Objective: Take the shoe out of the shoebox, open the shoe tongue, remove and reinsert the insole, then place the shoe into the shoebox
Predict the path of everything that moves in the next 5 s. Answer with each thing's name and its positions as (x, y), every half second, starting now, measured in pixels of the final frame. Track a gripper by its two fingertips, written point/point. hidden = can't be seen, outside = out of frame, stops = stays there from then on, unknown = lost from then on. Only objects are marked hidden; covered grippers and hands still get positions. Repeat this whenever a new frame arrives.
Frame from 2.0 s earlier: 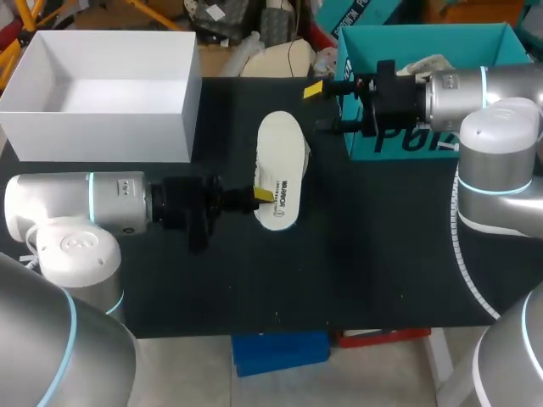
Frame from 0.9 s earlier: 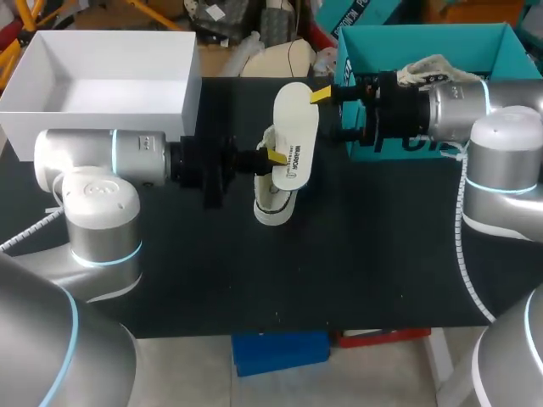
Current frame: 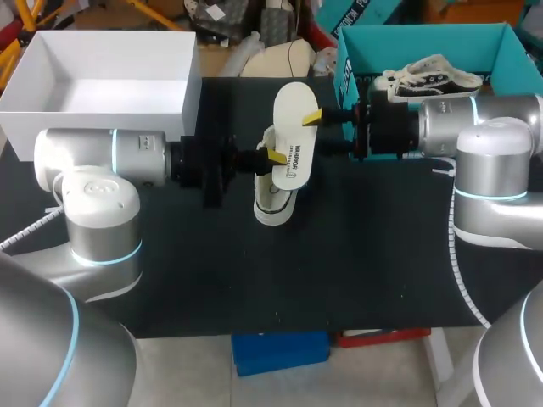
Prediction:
robot's left gripper: (286, 162)/(285, 164) (286, 162)/(285, 164) (285, 162)/(285, 163) (268, 151)/(252, 169) (280, 135)/(251, 156) (287, 135)/(252, 156) (299, 123)/(258, 142) (303, 125)/(259, 145) (313, 124)/(265, 137) (313, 132)/(264, 143) (316, 123)/(268, 134)
robot's right gripper: (302, 123)/(304, 143) (300, 125)/(302, 139) (300, 129)/(300, 131) stops

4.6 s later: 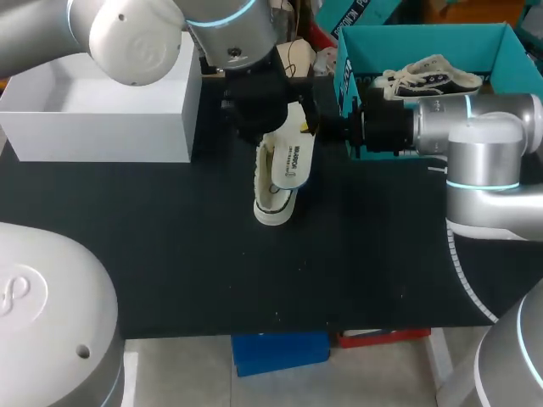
robot's left gripper: (313, 132)/(265, 143) (316, 116)/(269, 126) (315, 88)/(270, 98) (323, 68)/(280, 78) (325, 62)/(283, 72) (316, 82)/(271, 92) (308, 113)/(261, 121) (307, 127)/(259, 135) (293, 117)/(250, 138) (275, 111)/(247, 143) (260, 103)/(250, 137)

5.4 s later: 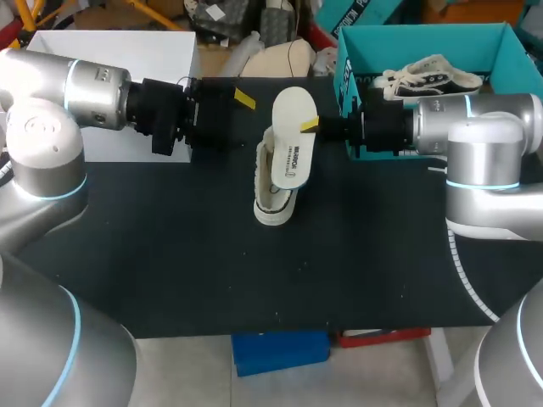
white insole: (294, 138) (294, 138) (294, 138) (294, 138) (294, 138) (294, 138) (294, 137) (294, 137) (281, 150) (275, 153) (270, 163)
robot's left gripper: (254, 108)/(247, 141) (255, 110)/(247, 143) (253, 117)/(249, 149) (276, 132)/(273, 158) (284, 135)/(283, 149) (289, 135)/(288, 143) (294, 134)/(294, 139) (296, 136)/(296, 137) (284, 149)/(283, 151) (276, 150)/(275, 153) (277, 168)/(276, 170)
robot's right gripper: (300, 129)/(300, 131) (300, 129)/(300, 131) (300, 129)/(300, 131) (300, 129)/(300, 131) (300, 129)/(300, 131) (300, 129)/(300, 131) (300, 129)/(300, 131) (300, 127)/(302, 136) (317, 126)/(335, 148) (327, 130)/(351, 149) (326, 155)/(353, 166)

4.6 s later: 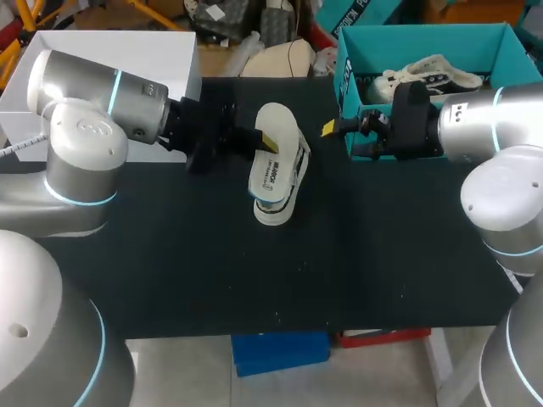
white insole: (274, 153) (269, 165) (264, 178) (259, 191) (253, 205) (254, 208) (257, 199) (264, 190) (271, 183) stops
robot's left gripper: (277, 151)/(276, 153) (276, 170)/(275, 173) (269, 178)/(268, 180) (263, 185)/(261, 187) (252, 204)/(250, 206) (260, 211)/(258, 213) (259, 199)/(257, 200) (269, 188)/(267, 189) (282, 180)/(276, 183) (286, 171)/(260, 187) (272, 190)/(254, 202)
robot's right gripper: (324, 132)/(349, 149) (332, 155)/(361, 167) (356, 181)/(389, 190) (374, 190)/(408, 199) stops

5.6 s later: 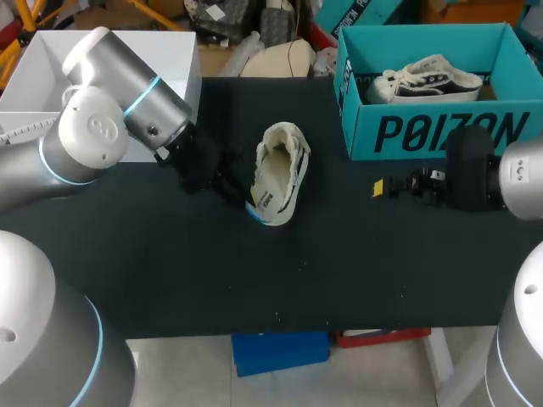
white insole: (271, 185) (275, 179) (278, 174) (279, 174) (280, 173) (280, 173) stops
robot's left gripper: (257, 206)/(254, 208) (263, 198)/(261, 200) (271, 185)/(269, 187) (276, 184)/(274, 185) (285, 188)/(271, 195) (264, 177)/(260, 179) (267, 193)/(267, 193) (270, 200)/(270, 200) (279, 197)/(279, 197) (286, 195)/(286, 195) (283, 128)/(283, 128)

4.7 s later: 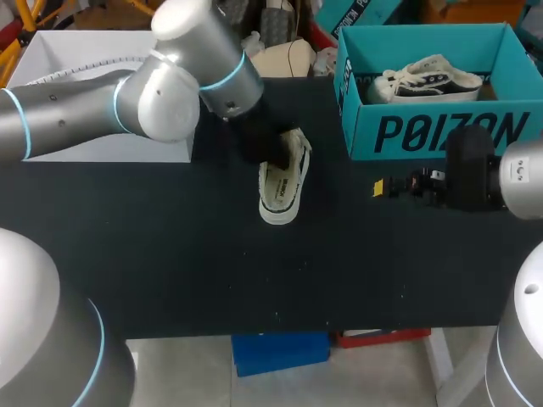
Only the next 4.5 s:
robot's left gripper: (289, 165)/(289, 165) (279, 117)/(279, 117) (290, 116)/(290, 116) (286, 137)/(286, 137) (281, 158)/(281, 158) (277, 130)/(275, 132) (281, 115)/(257, 137) (274, 123)/(247, 135) (272, 142)/(243, 146) (270, 158)/(253, 160)

